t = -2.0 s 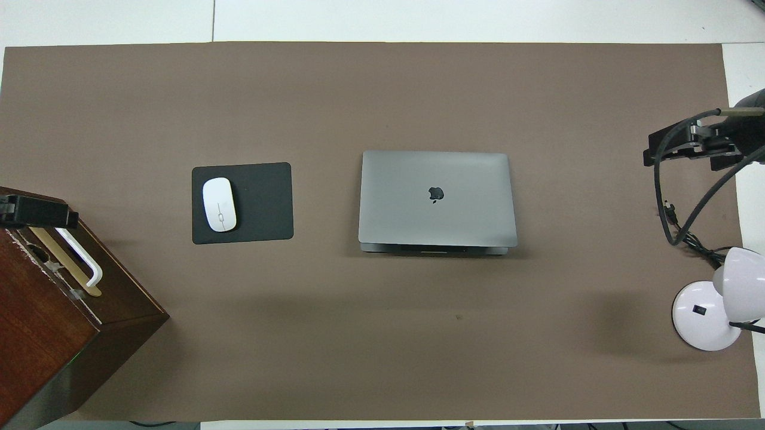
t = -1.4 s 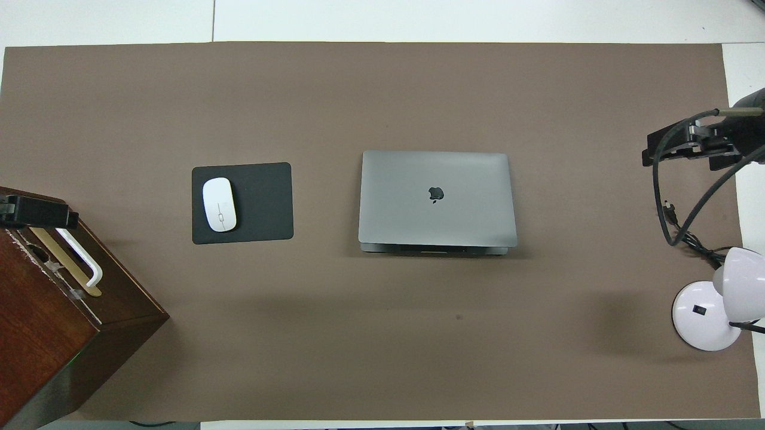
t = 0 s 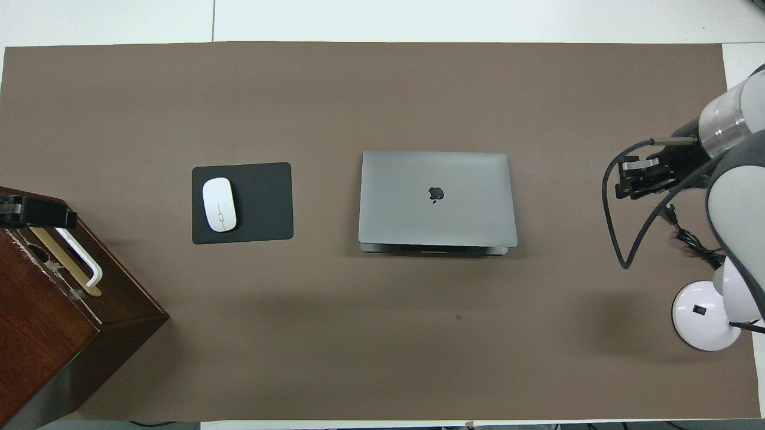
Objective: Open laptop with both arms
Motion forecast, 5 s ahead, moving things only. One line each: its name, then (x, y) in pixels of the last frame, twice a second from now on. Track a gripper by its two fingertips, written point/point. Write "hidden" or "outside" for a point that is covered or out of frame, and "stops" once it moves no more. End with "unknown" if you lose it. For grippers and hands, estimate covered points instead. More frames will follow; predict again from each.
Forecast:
robot's left gripper: (70, 219)/(9, 218) (50, 220)/(46, 219) (77, 204)/(77, 204) (144, 219)/(143, 219) (222, 234)/(221, 233) (300, 245)/(299, 245) (344, 255)/(343, 255) (355, 246)/(354, 246) (365, 234)/(365, 233) stops
robot's right gripper: (633, 191)/(620, 191) (603, 201)/(579, 195) (565, 208)/(532, 185) (525, 219)/(494, 182) (486, 239)/(464, 194) (455, 254)/(436, 212) (454, 246)/(439, 206) (451, 246)/(437, 206) stops

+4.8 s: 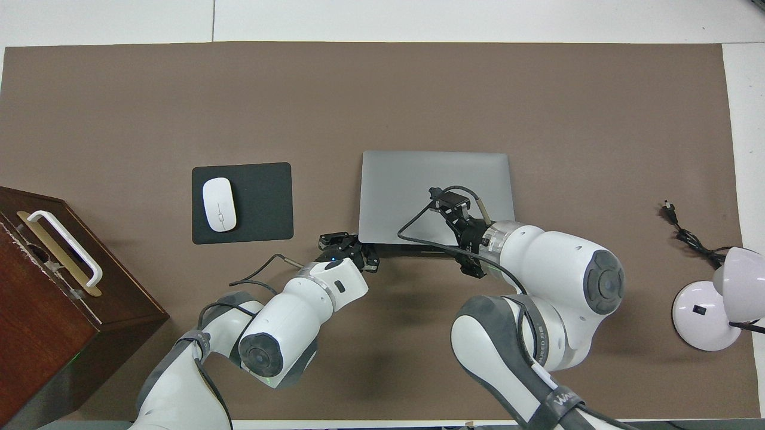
silver laptop: (438, 203) (438, 203) (438, 203) (438, 203) (438, 203) (438, 202) (438, 201) (438, 194) (438, 183) stops
robot's right gripper: (448, 247)/(434, 207) (445, 251)/(430, 211) (441, 256)/(426, 217) (437, 253)/(422, 215) (438, 235)/(424, 198) (433, 213)/(419, 174) (441, 174)/(427, 134) (444, 144)/(431, 102) (458, 119)/(445, 74) stops

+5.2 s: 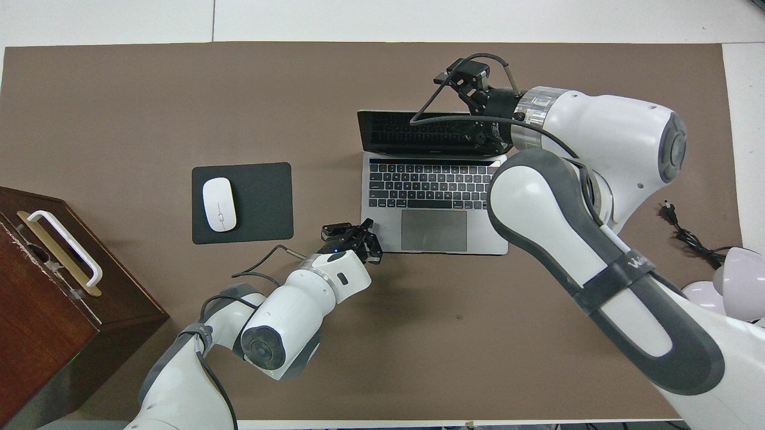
robot's left gripper: (371, 221)/(371, 221) (372, 217)/(371, 217) (358, 215)/(358, 215) (349, 211)/(328, 205) (309, 232)/(256, 221) (230, 237)/(171, 235) (145, 226)/(84, 237) (70, 215)/(5, 233) (87, 216)/(22, 230) (79, 208)/(14, 216) (74, 207)/(9, 213)
robot's right gripper: (455, 123)/(438, 80) (490, 160)/(456, 123) (550, 189)/(500, 171) (610, 186)/(554, 190) (635, 197)/(580, 203) (679, 187)/(620, 190) (711, 186)/(650, 187) (700, 185)/(640, 187) stops

